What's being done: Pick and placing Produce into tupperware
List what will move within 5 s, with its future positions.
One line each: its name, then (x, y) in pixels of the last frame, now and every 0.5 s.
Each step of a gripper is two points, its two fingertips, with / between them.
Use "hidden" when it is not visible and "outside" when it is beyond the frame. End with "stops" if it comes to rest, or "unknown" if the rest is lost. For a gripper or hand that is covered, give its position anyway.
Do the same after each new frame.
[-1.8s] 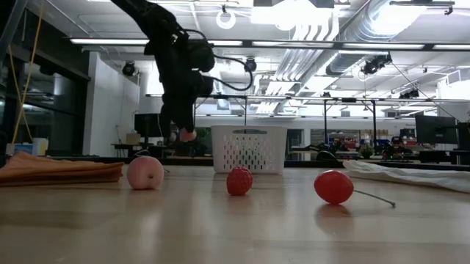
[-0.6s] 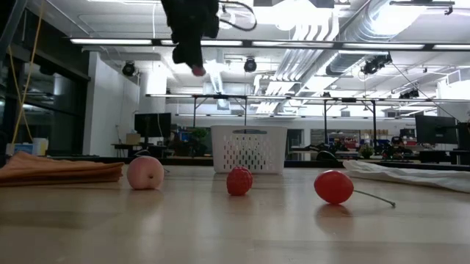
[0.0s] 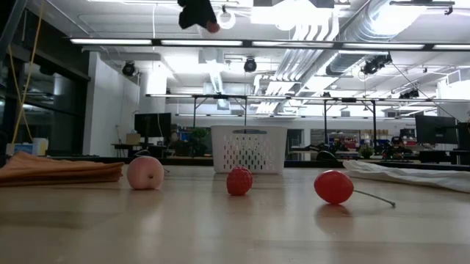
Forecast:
small pink fruit: (212, 26) (214, 3) (201, 0) (193, 0) (206, 1) (220, 16) (228, 49) (232, 78) (240, 95) (248, 109) (252, 124)
robot's left gripper: (212, 30)/(215, 23) (214, 6)/outside (201, 3)/outside (194, 0)/outside (208, 2)/outside (219, 15)/(221, 8) (227, 57)/(229, 51) (232, 81)/(235, 76) (242, 98)/(245, 95) (246, 116)/(250, 112) (250, 132)/(254, 129)

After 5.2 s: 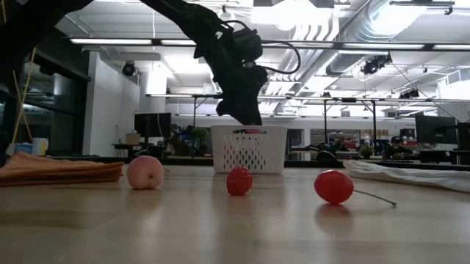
robot's left gripper: (254, 130)/(260, 126) (254, 130)/(261, 125) (258, 113)/(262, 108) (257, 76)/(258, 75) (246, 57)/(246, 56) (225, 17)/(225, 17) outside outside (115, 1)/(115, 1) (110, 16)/(110, 16) (110, 22)/(110, 22)
robot's right gripper: outside outside outside outside outside outside outside outside outside outside outside/(310, 3)

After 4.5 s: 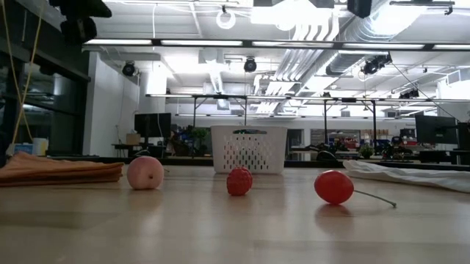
robot's left gripper: (110, 16)/(110, 16) (110, 22)/(110, 22) (110, 22)/(110, 22) (110, 22)/(110, 22) (110, 22)/(110, 22) (109, 19)/(109, 19) (107, 21)/(107, 21) (105, 22)/(105, 22) (102, 27)/(102, 27) (101, 27)/(101, 27) (95, 33)/(95, 33)
robot's right gripper: outside outside/(310, 3) outside/(311, 12) (302, 3)/(307, 28) (298, 14)/(306, 39) (342, 8)/(351, 34) (375, 7)/(378, 37) (351, 7)/(349, 30) (353, 5)/(353, 29) (347, 41)/(358, 61) (311, 59)/(322, 77)

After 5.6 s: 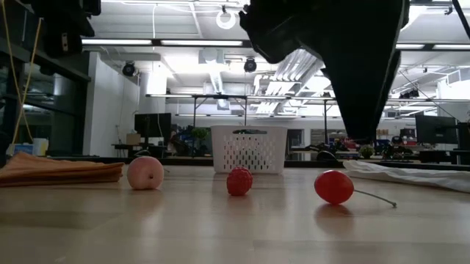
robot's left gripper: (92, 36)/(92, 36) (91, 36)/(91, 36) (92, 37)/(92, 37) (92, 37)/(92, 37) (91, 37)/(91, 37) (87, 40)/(87, 40) (86, 40)/(86, 40) (85, 41)/(85, 41) stops
robot's right gripper: (362, 138)/(367, 143) (315, 138)/(335, 144) (302, 137)/(334, 143) (325, 136)/(373, 139) (316, 140)/(361, 142) (315, 147)/(355, 148) (311, 176)/(352, 178) (316, 181)/(357, 183) (306, 180)/(344, 182) (301, 180)/(340, 183) (309, 182)/(351, 184)

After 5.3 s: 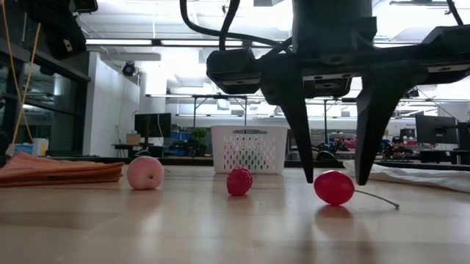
red cherry with stem: (334, 188) (330, 188) (326, 188) (326, 188) (331, 187) (339, 185) (341, 184) (343, 185) (345, 186) stops
robot's right gripper: (313, 183)/(357, 185) (302, 216)/(348, 220) (309, 208)/(354, 210) (306, 208)/(351, 210) (309, 203)/(354, 204) (311, 193)/(353, 193) (324, 193)/(367, 192) (330, 191)/(373, 190) (327, 191)/(371, 190) (330, 191)/(373, 190) (332, 191)/(369, 190)

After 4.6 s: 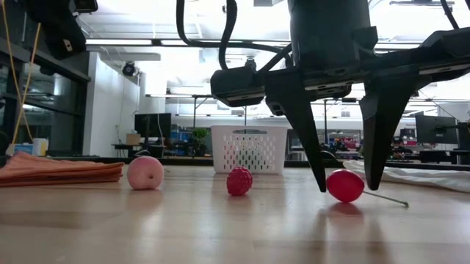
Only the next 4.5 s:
red cherry with stem: (345, 186) (348, 187) (342, 180) (320, 118) (296, 41) (295, 12) hidden hidden hidden hidden
robot's left gripper: (83, 42)/(83, 42) (83, 42)/(83, 42) (83, 42)/(83, 42) (83, 42)/(83, 42) (83, 42)/(83, 42) (85, 41)/(85, 41) (85, 42)/(85, 42) (85, 42)/(85, 42) (86, 44)/(86, 44) (108, 35)/(108, 34)
robot's right gripper: (330, 191)/(373, 190) (334, 191)/(366, 190) (335, 190)/(364, 189) (312, 123)/(337, 121) (283, 43)/(304, 45) (284, 1)/(303, 6) outside outside outside outside

